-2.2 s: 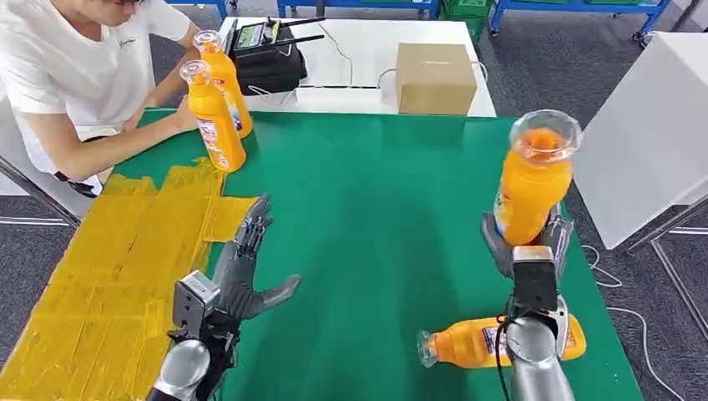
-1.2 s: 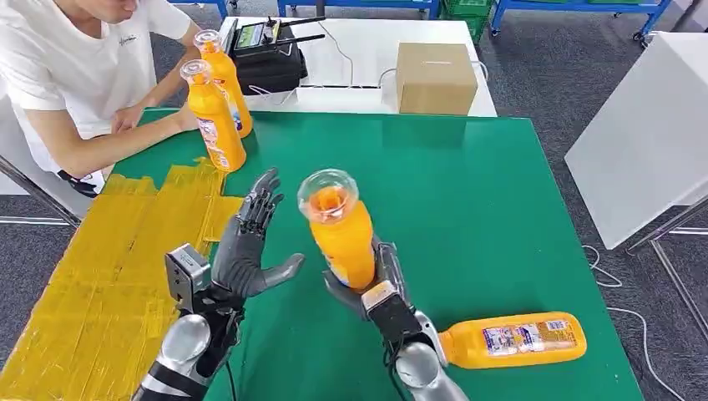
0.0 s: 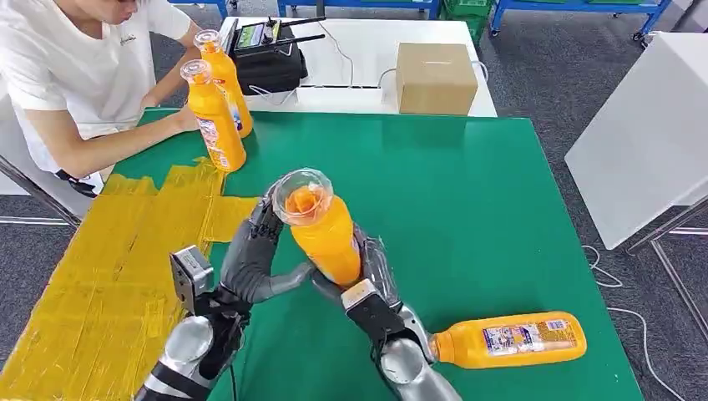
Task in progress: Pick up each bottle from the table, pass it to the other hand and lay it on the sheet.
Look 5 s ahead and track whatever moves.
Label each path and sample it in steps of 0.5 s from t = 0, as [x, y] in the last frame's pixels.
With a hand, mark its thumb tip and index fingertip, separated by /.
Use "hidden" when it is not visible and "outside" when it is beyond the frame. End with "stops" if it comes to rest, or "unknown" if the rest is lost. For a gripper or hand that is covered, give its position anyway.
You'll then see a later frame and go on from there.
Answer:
orange detergent bottle: [323, 231] [352, 209] [359, 196] [336, 205] [318, 215] [314, 218] [277, 247] [275, 241] stops
left robot hand: [313, 265]/[283, 181] [331, 287]/[318, 195] [339, 295]/[331, 199] [331, 290]/[315, 200] [321, 287]/[297, 203] [317, 288]/[292, 205] [312, 273]/[295, 193] [313, 268]/[297, 184] [316, 265]/[305, 191] [317, 263]/[308, 206] [322, 268]/[313, 207]
right robot hand: [312, 273]/[355, 226] [336, 246]/[384, 210] [347, 233]/[389, 195] [336, 243]/[361, 193] [328, 255]/[339, 198] [324, 257]/[334, 200] [301, 287]/[297, 224] [301, 284]/[297, 219] [301, 281]/[297, 215] [301, 281]/[297, 213] [309, 285]/[301, 212]

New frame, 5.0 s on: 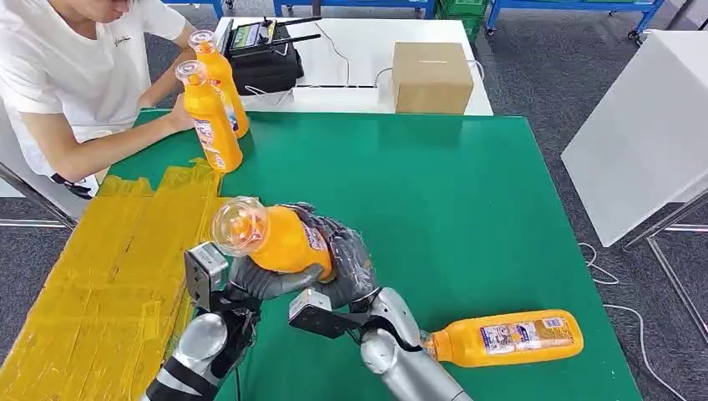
orange detergent bottle: [280, 240] [217, 193] [158, 175] [154, 199] [174, 222] [194, 233] [206, 239] stops
left robot hand: [322, 268]/[313, 207] [217, 219]/[223, 157] [178, 206]/[180, 150] [172, 218]/[180, 178] [190, 233]/[196, 197] [212, 244]/[216, 201] [227, 251]/[228, 204] [243, 250]/[229, 198] [271, 254]/[232, 188] [289, 268]/[237, 186] [306, 290]/[263, 198]
right robot hand: [309, 285]/[301, 212] [348, 294]/[396, 192] [400, 281]/[471, 182] [425, 277]/[510, 178] [432, 275]/[521, 175] [429, 273]/[515, 172] [427, 271]/[512, 171] [425, 275]/[506, 176] [422, 292]/[483, 203] [424, 321]/[446, 247] [470, 360]/[477, 284]

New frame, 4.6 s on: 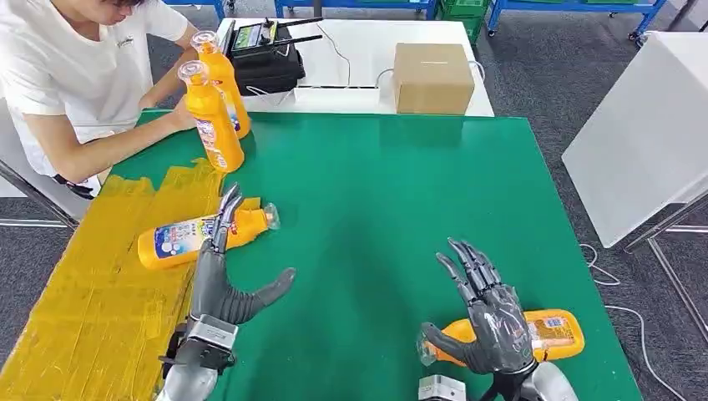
orange detergent bottle: [206, 235] [206, 235] [206, 235] [203, 227] [191, 186] [179, 145] [169, 113] stops
orange detergent bottle: [506, 340] [506, 340] [506, 340] [505, 339] [501, 336] [497, 333] [491, 330] [477, 332] [468, 331] [467, 328] [482, 329]
left robot hand: [293, 271]/[238, 185] [309, 291]/[266, 199] [320, 298]/[280, 204] [329, 305]/[294, 207] [333, 305]/[299, 207] [336, 305]/[304, 207] [338, 306]/[308, 207] [338, 305]/[308, 208] [337, 303]/[306, 207] [334, 299]/[301, 205] [334, 298]/[302, 205]
right robot hand: [425, 327]/[438, 256] [483, 365]/[488, 287] [546, 387]/[542, 304] [583, 398]/[569, 315] [566, 383]/[557, 312] [549, 368]/[544, 308] [531, 355]/[528, 304] [509, 352]/[498, 295] [493, 349]/[476, 290] [487, 347]/[466, 291] [504, 349]/[487, 304]
human hand on the left: [186, 96]/[202, 109] [183, 92]/[201, 104] [183, 105]/[198, 119] [186, 177]/[193, 201] [176, 156]/[191, 180] [166, 136]/[189, 159] [158, 118]/[185, 139] [154, 109]/[177, 123] [155, 107]/[174, 116] [163, 119]/[181, 124] [164, 121]/[183, 126]

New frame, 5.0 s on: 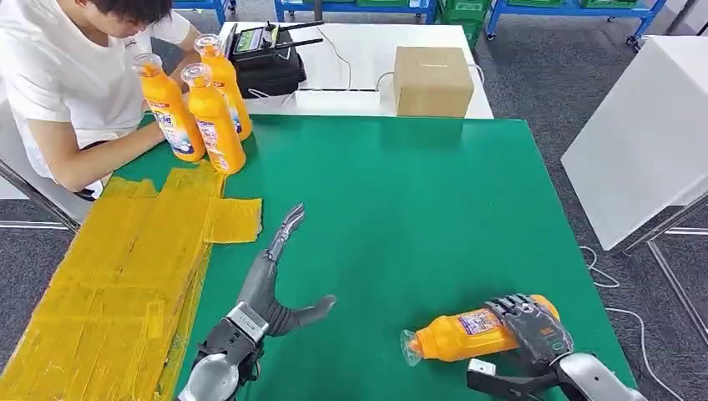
orange detergent bottle: [482, 329] [484, 328] [485, 328] [505, 263] [467, 239] [412, 241] [356, 245] [345, 247] [329, 241] [322, 238] [318, 236]
left robot hand: [334, 298]/[302, 205] [334, 297]/[301, 204] [333, 297]/[299, 204] [337, 300]/[305, 204] [339, 291]/[320, 199] [342, 285]/[325, 193] [346, 280]/[328, 188] [346, 280]/[329, 188] [350, 274]/[328, 179] [348, 269]/[330, 183] [346, 265]/[332, 189]
right robot hand: [504, 349]/[487, 304] [505, 349]/[487, 303] [506, 349]/[487, 302] [489, 284]/[529, 255] [446, 262]/[496, 230] [397, 269]/[440, 228] [347, 280]/[382, 228] [337, 282]/[371, 229] [318, 273]/[356, 235] [310, 270]/[349, 236] [307, 269]/[346, 236]

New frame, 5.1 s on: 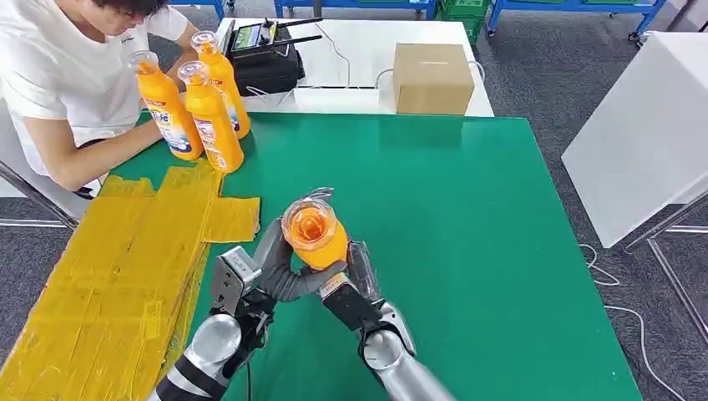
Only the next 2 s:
orange detergent bottle: [317, 236] [316, 235] [316, 235] [230, 202] [165, 212]
left robot hand: [345, 264]/[333, 191] [345, 261]/[333, 203] [346, 261]/[334, 203] [263, 236]/[272, 178] [207, 230]/[215, 185]
right robot hand: [306, 269]/[345, 236] [306, 268]/[345, 236] [306, 268]/[347, 234] [331, 282]/[379, 197] [377, 287]/[440, 196]

